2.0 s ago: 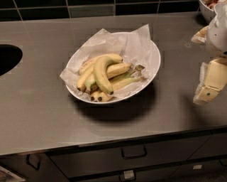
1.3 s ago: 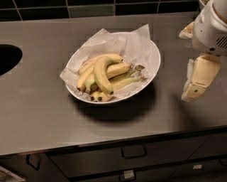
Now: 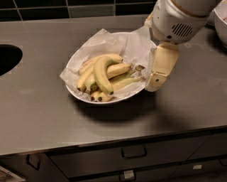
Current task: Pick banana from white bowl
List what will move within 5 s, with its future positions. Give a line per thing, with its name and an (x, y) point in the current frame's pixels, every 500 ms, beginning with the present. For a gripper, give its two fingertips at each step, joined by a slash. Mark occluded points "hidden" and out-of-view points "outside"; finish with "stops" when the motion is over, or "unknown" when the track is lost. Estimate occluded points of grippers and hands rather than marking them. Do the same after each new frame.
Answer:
robot gripper: (149, 90)/(145, 25) (135, 86)/(140, 27) (130, 84)/(138, 28) (114, 85)/(126, 33) (103, 84)/(120, 35) (97, 82)/(116, 35) (92, 81)/(115, 35) (84, 81)/(113, 38) (84, 83)/(114, 41) (83, 86)/(116, 45) (81, 88)/(117, 48)

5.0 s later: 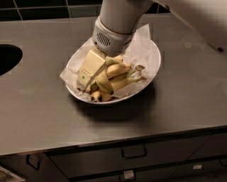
robot gripper: (81, 88)/(117, 48) (80, 87)/(120, 49) (80, 86)/(125, 52) (79, 85)/(127, 53) (78, 84)/(126, 57) (80, 87)/(122, 59) (82, 87)/(120, 60) (84, 85)/(119, 60) (87, 83)/(118, 61) (89, 82)/(118, 63) (92, 80)/(117, 65)

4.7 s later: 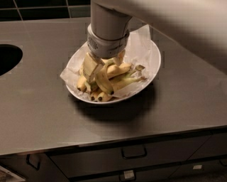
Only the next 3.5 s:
yellow-green curved banana: (104, 73) (106, 73) (109, 74) (110, 74) (109, 71) (108, 66) (110, 63) (113, 61)
robot gripper: (89, 82)/(118, 64) (94, 80)/(117, 66) (98, 77)/(116, 67) (100, 78)/(115, 68) (98, 76)/(112, 67) (96, 73)/(108, 63) (98, 70)/(109, 59) (101, 68)/(111, 57)

